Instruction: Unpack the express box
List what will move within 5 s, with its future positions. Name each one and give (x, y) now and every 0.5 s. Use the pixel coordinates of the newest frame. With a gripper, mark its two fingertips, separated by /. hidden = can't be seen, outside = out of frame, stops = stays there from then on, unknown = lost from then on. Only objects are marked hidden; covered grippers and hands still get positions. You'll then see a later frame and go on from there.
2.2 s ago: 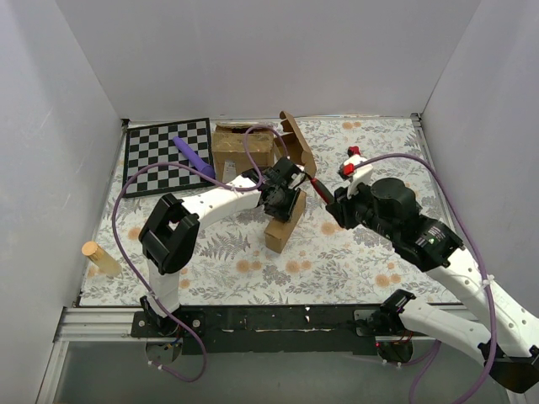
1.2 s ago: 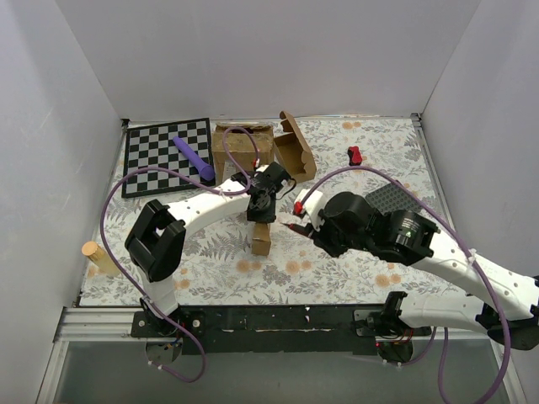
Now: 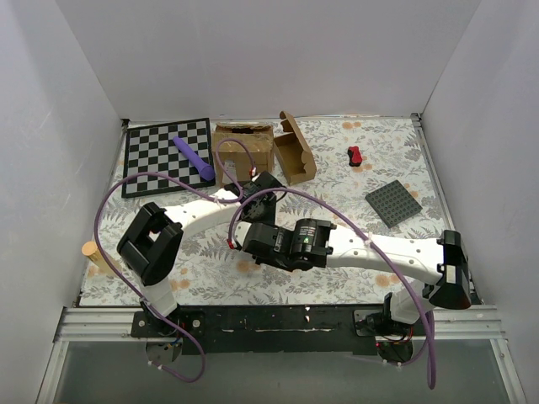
robot's left gripper: (255, 227)/(269, 228) (256, 228)/(269, 228) (256, 228)/(269, 229) (256, 228)/(269, 229) (256, 228)/(269, 229) (257, 229)/(269, 229) (255, 228)/(272, 229) (261, 199)/(292, 199) (225, 174)/(255, 179) (262, 181)/(282, 205) (277, 211)/(287, 232)
robot's right gripper: (283, 258)/(285, 251) (279, 255)/(281, 248) (275, 253)/(277, 246) (274, 252)/(276, 245) (276, 254)/(278, 247) (277, 254)/(279, 248) (276, 253)/(278, 247) (298, 257)/(301, 250) (297, 228)/(302, 223) (286, 233)/(287, 229) (293, 241)/(294, 236)

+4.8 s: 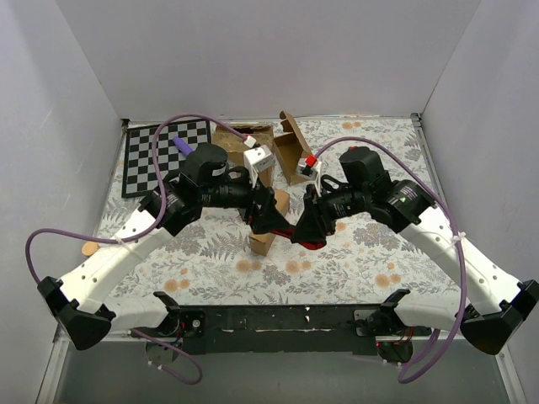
red and black box cutter: (296, 236) (300, 241) (300, 241) (300, 244) (300, 241) (301, 227) (300, 212) (298, 206) (297, 211) (297, 216) (306, 215)
robot's left gripper: (277, 203)/(289, 224) (280, 221)/(283, 237) (284, 230)/(285, 247) (288, 239)/(287, 242) (285, 240)/(285, 243) (286, 228)/(287, 230) (284, 215)/(285, 218) (283, 210)/(284, 213) (284, 212)/(284, 215) (284, 215)/(284, 218) (274, 199)/(286, 214)
robot's right gripper: (290, 238)/(291, 234) (296, 246)/(297, 241) (296, 246)/(297, 241) (295, 247)/(296, 243) (291, 246)/(295, 229) (294, 230)/(306, 213) (295, 221)/(304, 210) (293, 207)/(296, 198) (289, 203)/(290, 193) (285, 206)/(285, 202) (290, 202)/(292, 197)

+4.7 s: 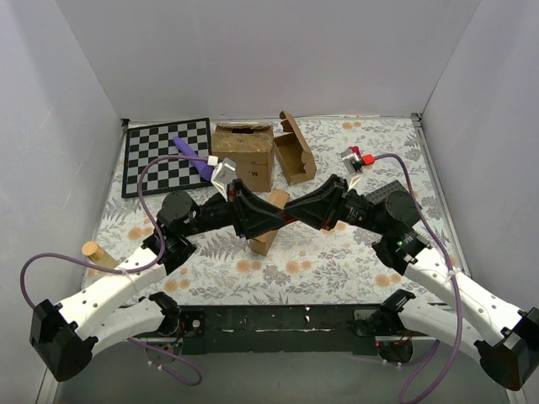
red and black box cutter: (298, 218) (312, 213) (313, 221) (307, 231) (291, 235) hidden hidden hidden hidden hidden hidden
robot's left gripper: (283, 211)/(286, 220) (263, 195)/(281, 206) (264, 205)/(291, 207) (253, 211)/(282, 215) (256, 217)/(282, 220) (262, 220)/(283, 222) stops
robot's right gripper: (285, 208)/(285, 204) (305, 198)/(308, 192) (314, 215)/(318, 209) (288, 231)/(291, 225) (274, 234)/(277, 227) (260, 240)/(263, 233) (254, 241)/(257, 234) stops

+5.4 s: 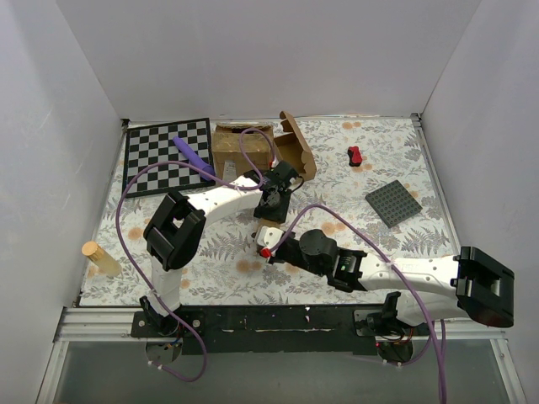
robot's right gripper: (254, 238)/(256, 232) (253, 237)/(255, 230) (254, 235)/(257, 229) (257, 238)/(260, 231) (257, 239)/(259, 232) (256, 240)/(259, 233) (257, 239)/(259, 233) (260, 240)/(263, 234) (264, 242)/(266, 235) (267, 243)/(270, 237) (271, 245)/(274, 238)

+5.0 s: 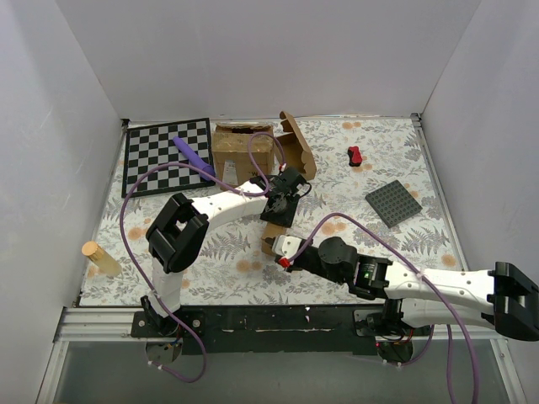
small taped cardboard box: (277, 225) (277, 225) (277, 225) (275, 226) (265, 232) (257, 245) (261, 243) (261, 243) (261, 243) (263, 242) (270, 237)
red and black box cutter: hidden hidden hidden hidden (320, 203) (326, 208) (334, 214) (335, 216) (332, 219) (330, 221) (327, 224)
robot's left gripper: (272, 222)/(284, 225) (272, 222)/(284, 225) (272, 222)/(284, 225) (271, 222)/(283, 225) (259, 229)/(272, 232) (255, 244)/(265, 252) (259, 224)/(274, 245) (245, 193)/(260, 195) (273, 288)/(275, 288) (234, 278)/(235, 277) (236, 249)/(238, 248)
robot's right gripper: (272, 245)/(274, 238) (275, 246)/(278, 240) (280, 247)/(283, 241) (283, 238)/(286, 232) (315, 200)/(322, 195) (322, 201)/(329, 198) (330, 207)/(337, 204) (331, 210)/(338, 207) (327, 213)/(334, 210) (324, 214)/(330, 211) (319, 219)/(325, 216)

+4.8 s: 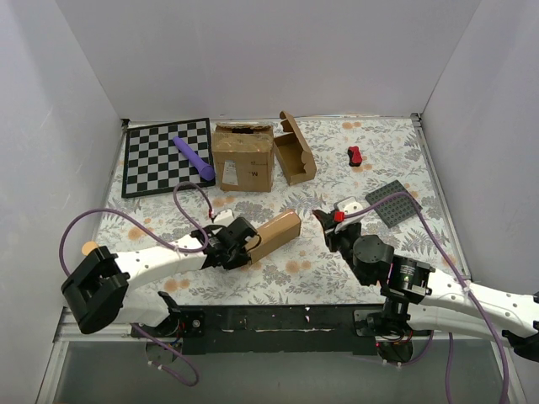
small taped cardboard box: (270, 237) (270, 237) (270, 237) (268, 239) (270, 239) (269, 237) (264, 229) (264, 229) (264, 229) (264, 229) (260, 232)
red and black box cutter: (327, 224) hidden hidden hidden hidden hidden (304, 241) (316, 240) (317, 234) (306, 233) (292, 241)
robot's left gripper: (242, 261)/(244, 260) (228, 235)/(229, 235) (232, 260)/(233, 259) (237, 267)/(239, 267) (243, 262)/(245, 261) (233, 246)/(234, 246) (233, 227)/(235, 226) (227, 220)/(232, 218) (256, 218)/(275, 210) (247, 227)/(267, 214) (245, 234)/(265, 222)
robot's right gripper: (321, 217)/(327, 214) (324, 214)/(331, 211) (310, 210)/(316, 208) (294, 209)/(299, 206) (297, 214)/(302, 211) (302, 225)/(308, 222) (298, 236)/(303, 232) (310, 235)/(316, 232) (315, 229)/(320, 226) (295, 227)/(300, 223) (284, 236)/(288, 233)

